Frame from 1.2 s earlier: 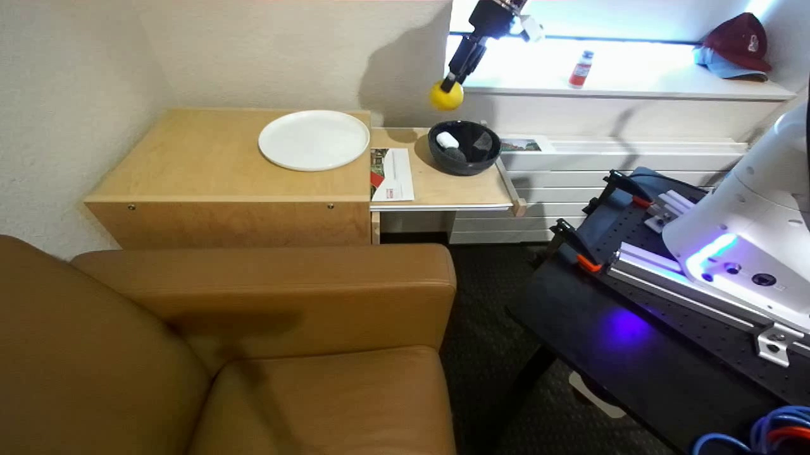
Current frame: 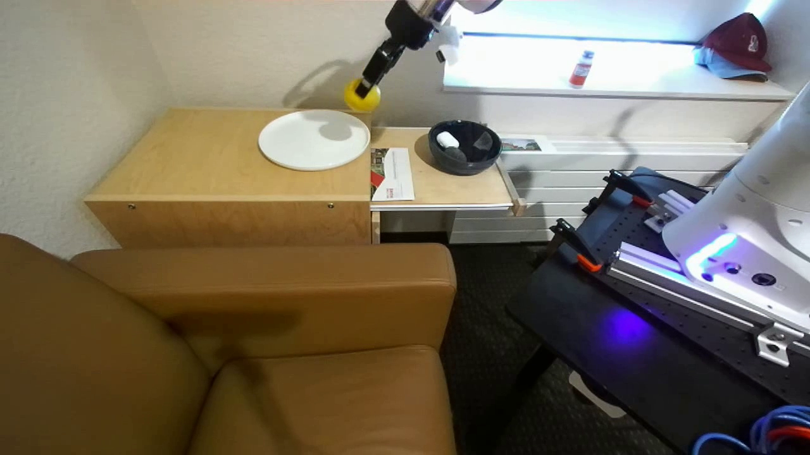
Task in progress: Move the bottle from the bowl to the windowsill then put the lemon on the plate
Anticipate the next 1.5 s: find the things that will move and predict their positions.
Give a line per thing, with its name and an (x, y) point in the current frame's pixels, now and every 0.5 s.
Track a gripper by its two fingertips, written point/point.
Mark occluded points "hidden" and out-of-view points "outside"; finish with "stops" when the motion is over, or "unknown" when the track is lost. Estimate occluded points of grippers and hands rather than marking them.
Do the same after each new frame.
yellow lemon: (362, 96) (346, 113) (330, 129) (331, 122)
gripper: (371, 83)/(362, 92) (363, 95)/(354, 106) (343, 98)/(333, 113) (335, 94)/(319, 110)

